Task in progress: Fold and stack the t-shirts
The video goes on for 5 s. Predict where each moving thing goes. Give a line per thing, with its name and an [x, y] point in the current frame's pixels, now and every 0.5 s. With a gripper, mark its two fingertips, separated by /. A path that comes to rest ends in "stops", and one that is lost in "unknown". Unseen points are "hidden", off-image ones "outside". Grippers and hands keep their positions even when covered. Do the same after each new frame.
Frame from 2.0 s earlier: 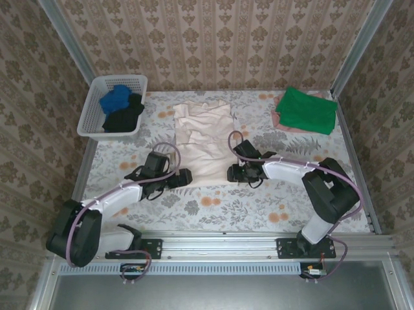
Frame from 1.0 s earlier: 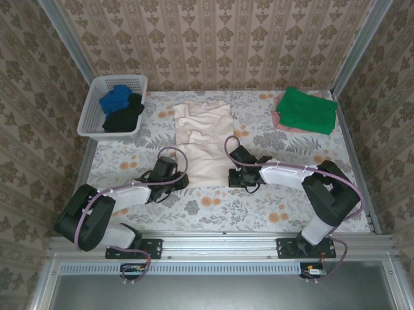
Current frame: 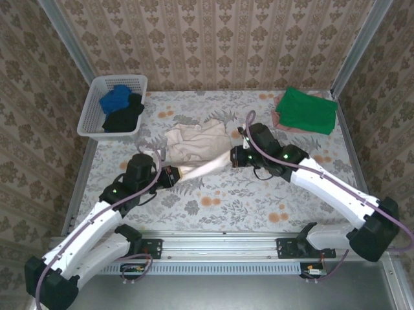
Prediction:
cream t-shirt: [199, 148] [198, 146] [197, 144] [198, 143] [198, 143] [198, 143] [199, 142] [199, 142] [209, 140] [237, 125] [282, 100]
robot's left gripper: [179, 172]/[179, 172] [166, 155]/[166, 155] [168, 133]/[171, 131] [162, 123]/[168, 120] [176, 133]/[181, 131] [175, 124]/[184, 121] [173, 146]/[182, 144] [179, 147]/[187, 144] [173, 145]/[183, 142] [157, 140]/[166, 136] [154, 143]/[163, 139]
robot's right gripper: [233, 155]/[233, 155] [219, 136]/[220, 136] [218, 124]/[218, 124] [216, 121]/[222, 122] [214, 128]/[220, 129] [219, 130]/[231, 131] [218, 140]/[231, 141] [215, 143]/[224, 143] [224, 139]/[225, 139] [253, 113]/[255, 113] [290, 76]/[291, 76]

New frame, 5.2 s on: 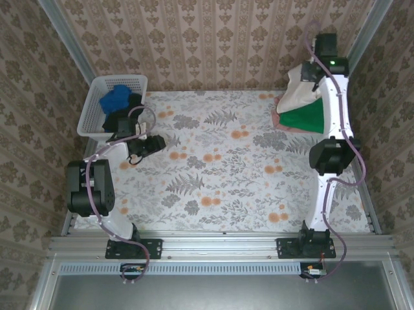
cream t-shirt: [303, 90] [308, 110] [311, 113] [312, 113] [312, 113] [312, 113] [309, 115] [306, 116] [305, 117] [305, 117] [306, 112]
robot's left gripper: [155, 149]/[164, 145] [156, 153]/[165, 149] [156, 154]/[165, 150] [155, 155]/[164, 151] [156, 156]/[164, 152] stops
robot's right gripper: [312, 74]/[313, 74] [327, 114]/[329, 115] [316, 102]/[331, 106] [277, 98]/[292, 102] [277, 108]/[288, 109] [284, 110]/[285, 110] [279, 109]/[280, 108] [276, 112]/[289, 111] [331, 117]/[342, 128] [332, 119]/[336, 125] [327, 96]/[329, 96]

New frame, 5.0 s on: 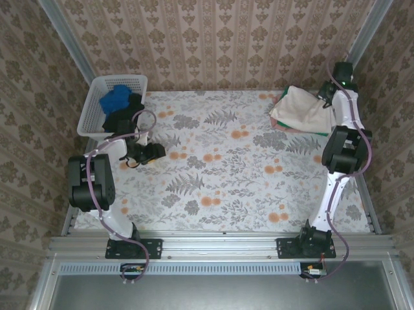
cream t-shirt: [306, 112] [307, 111] [308, 110] [311, 113] [316, 116] stops
robot's left gripper: [156, 159]/[165, 155] [156, 158]/[165, 154] [157, 157]/[165, 154] [158, 155]/[166, 152] [158, 156]/[167, 153] [158, 157]/[167, 153] [148, 157]/[165, 152] [118, 165]/[141, 160] [114, 153]/[136, 149] [128, 148]/[150, 148] unknown
robot's right gripper: [328, 96]/[329, 97] [327, 88]/[333, 91] [326, 95]/[343, 103] [292, 87]/[308, 94] [299, 107]/[316, 118] [274, 100]/[293, 106] [294, 104]/[315, 111] [291, 153]/[313, 158] [277, 145]/[300, 147] [280, 141]/[303, 144] unknown

